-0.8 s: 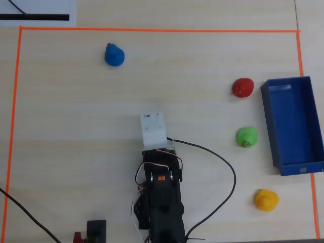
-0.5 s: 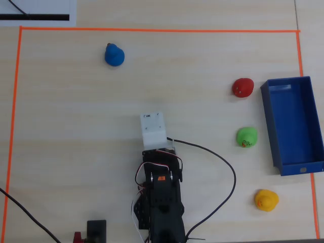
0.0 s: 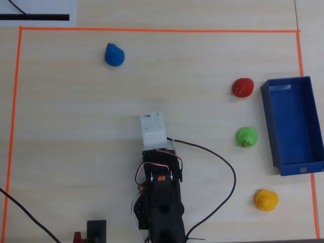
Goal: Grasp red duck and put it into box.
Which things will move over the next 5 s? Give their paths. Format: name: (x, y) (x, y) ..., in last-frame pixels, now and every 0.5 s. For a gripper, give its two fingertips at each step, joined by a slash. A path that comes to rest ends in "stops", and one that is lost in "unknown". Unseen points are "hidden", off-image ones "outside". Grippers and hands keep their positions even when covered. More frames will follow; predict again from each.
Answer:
gripper: (158, 150)/(158, 150) (158, 150)/(158, 150) (158, 150)/(158, 150) (158, 150)/(158, 150) (157, 150)/(157, 150) (169, 116)/(169, 116) (225, 53)/(222, 52) (263, 62)/(250, 52) (261, 81)/(247, 70) (251, 91)/(237, 81) (250, 91)/(237, 81)

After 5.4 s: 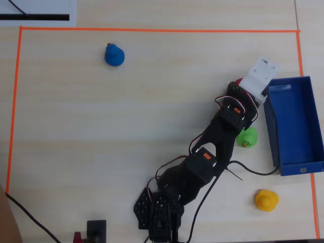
red duck: (243, 88) (245, 89) (254, 77) (287, 76) (297, 99) (295, 106) (295, 104) (294, 103) stops
gripper: (248, 93)/(237, 85) (249, 89)/(245, 86) (256, 81)/(252, 78) (293, 69)/(290, 65) (305, 97)/(302, 93) (296, 104)/(294, 101) (298, 104)/(291, 89) (280, 75)/(274, 60) (161, 113)/(158, 112) (157, 145)/(157, 145) (157, 152)/(157, 152)

